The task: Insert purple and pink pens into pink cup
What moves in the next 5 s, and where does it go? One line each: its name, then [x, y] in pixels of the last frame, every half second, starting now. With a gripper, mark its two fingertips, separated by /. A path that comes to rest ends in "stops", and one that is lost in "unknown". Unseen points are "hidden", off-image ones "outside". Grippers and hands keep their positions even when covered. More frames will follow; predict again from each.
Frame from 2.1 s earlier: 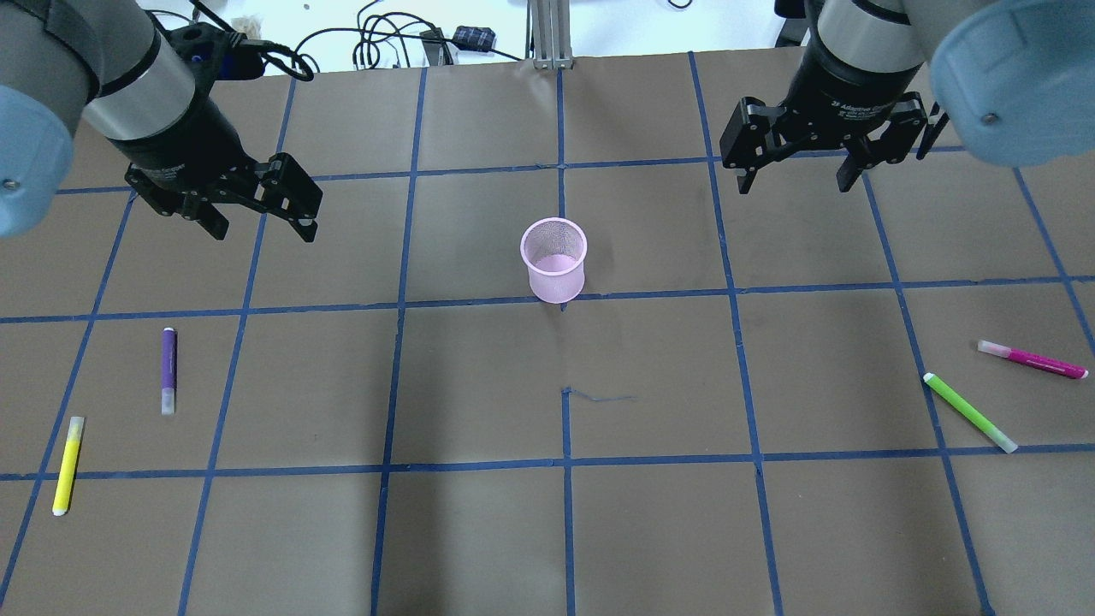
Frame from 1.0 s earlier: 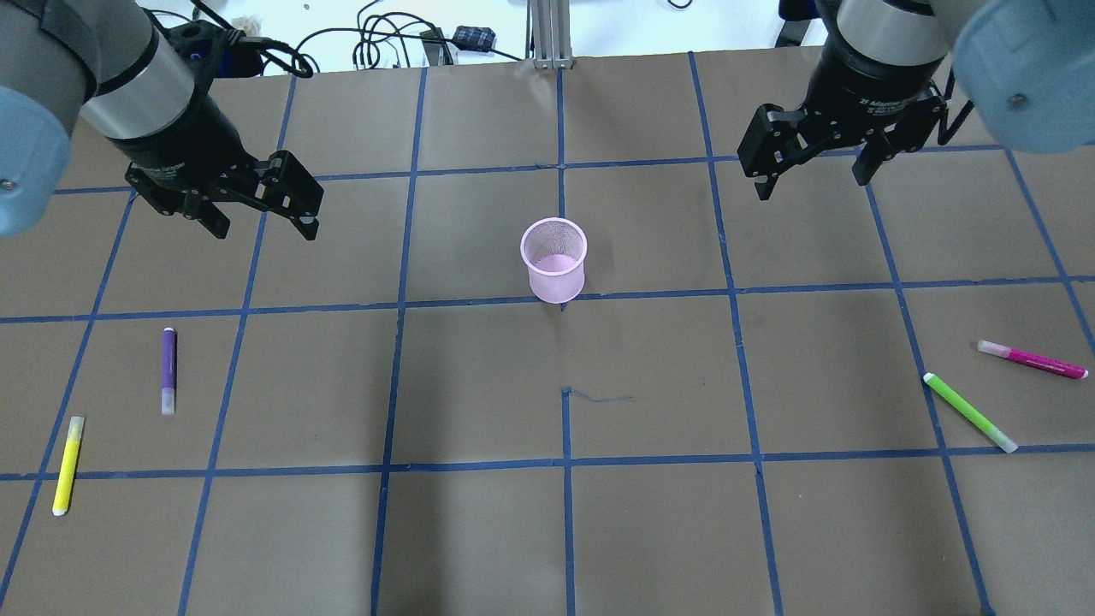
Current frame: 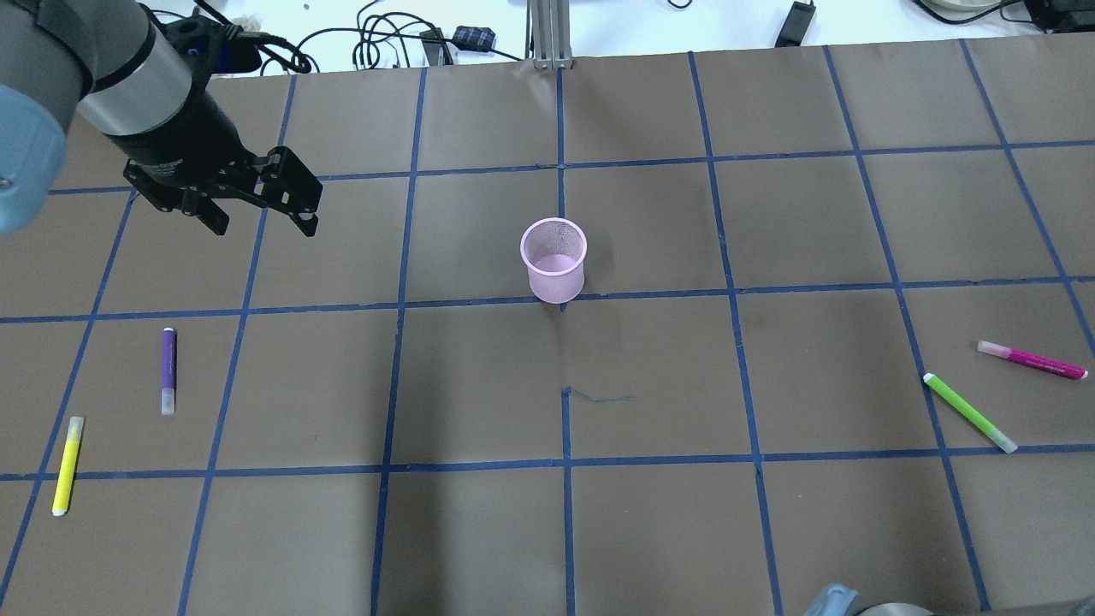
pink pen: [1032, 359] [1032, 359] [1032, 359] [1032, 359] [1032, 359] [1032, 359] [1032, 359] [1033, 355] [1025, 318] [953, 246] [802, 221]
robot's right gripper: outside outside outside/[1092, 282] [1080, 362]/[1071, 303] [1074, 368]/[1066, 311] [1062, 376]/[1056, 331] [1058, 370]/[1056, 348] [1062, 362]/[1060, 350] [1071, 333]/[1070, 321] [976, 234]/[976, 222] [803, 194]/[806, 182]

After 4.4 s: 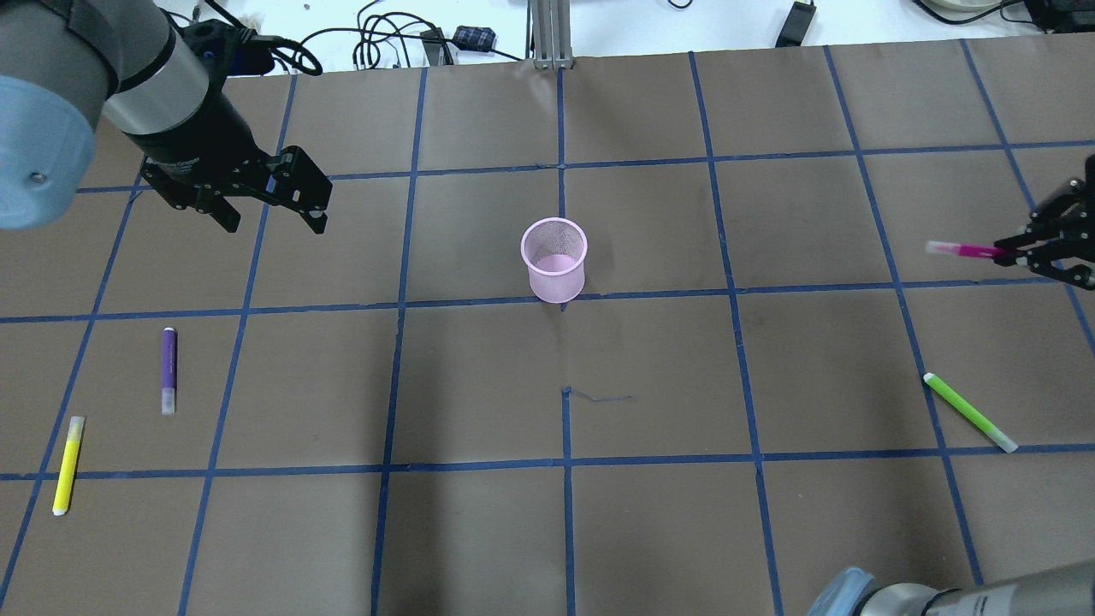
pink pen: [984, 252] [833, 226] [682, 200] hidden hidden hidden hidden hidden hidden [558, 262] [558, 262]
purple pen: [168, 370] [168, 370] [168, 370] [168, 370] [168, 370] [168, 370] [168, 370] [168, 369] [167, 363] [166, 358] [209, 314]
robot's left gripper: [240, 225]/[319, 226] [222, 218]/[302, 218] [156, 249]/[233, 233] [112, 303]/[180, 277] [111, 332]/[172, 311] [129, 337]/[186, 320] [138, 343]/[191, 326] [148, 348]/[182, 338] [161, 347]/[176, 342] [160, 341]/[171, 338] [175, 288]/[186, 283]
robot's right gripper: [1007, 254]/[1007, 242] [837, 196]/[840, 184] [688, 201]/[692, 188] [616, 217]/[619, 204] [583, 228]/[583, 215] [589, 242]/[589, 229] [591, 254]/[591, 230] [605, 229]/[611, 168] [723, 158]/[749, 87] [781, 168]/[836, 102] [740, 191]/[832, 172]

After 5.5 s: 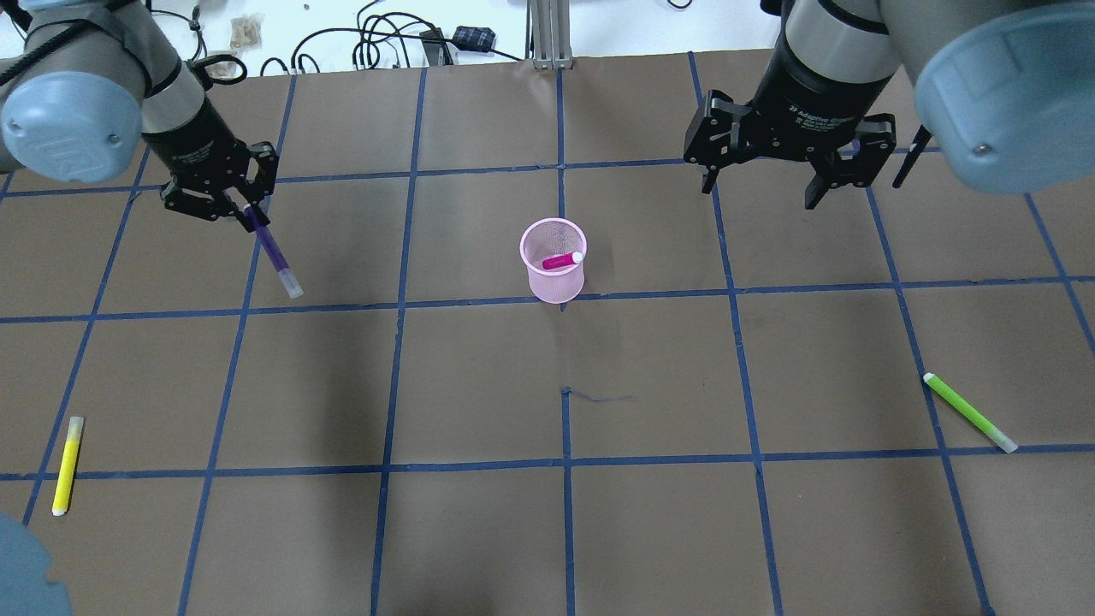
purple pen: [274, 252] [352, 205] [438, 196] [465, 207] [492, 219] [517, 230] [527, 236] [535, 243] [542, 250] stops
robot's left gripper: [252, 225]/[264, 219] [336, 176]/[348, 170] [412, 169]/[422, 161] [463, 183]/[472, 173] [483, 200]/[491, 191] [489, 210]/[498, 202] [496, 212]/[504, 203] [502, 218]/[511, 210] [504, 234]/[532, 206] [478, 220]/[528, 177] [384, 218]/[447, 188]

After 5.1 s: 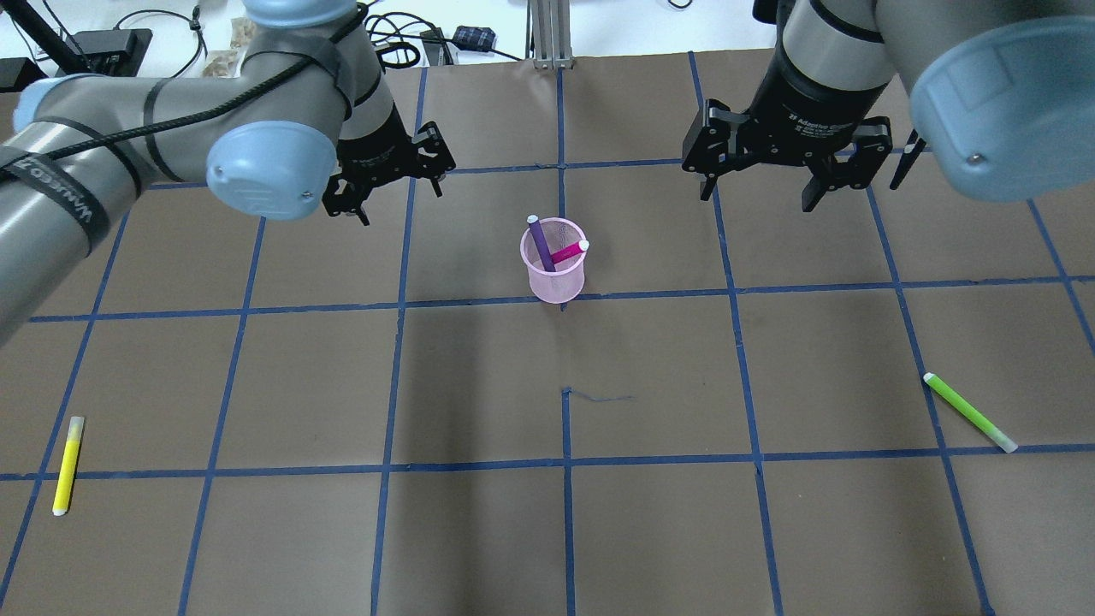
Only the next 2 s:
robot's left gripper: [367, 218]/[433, 192] [280, 226]/[358, 211] [251, 236]/[334, 225] [240, 252]/[324, 255] [226, 263]/[312, 267]

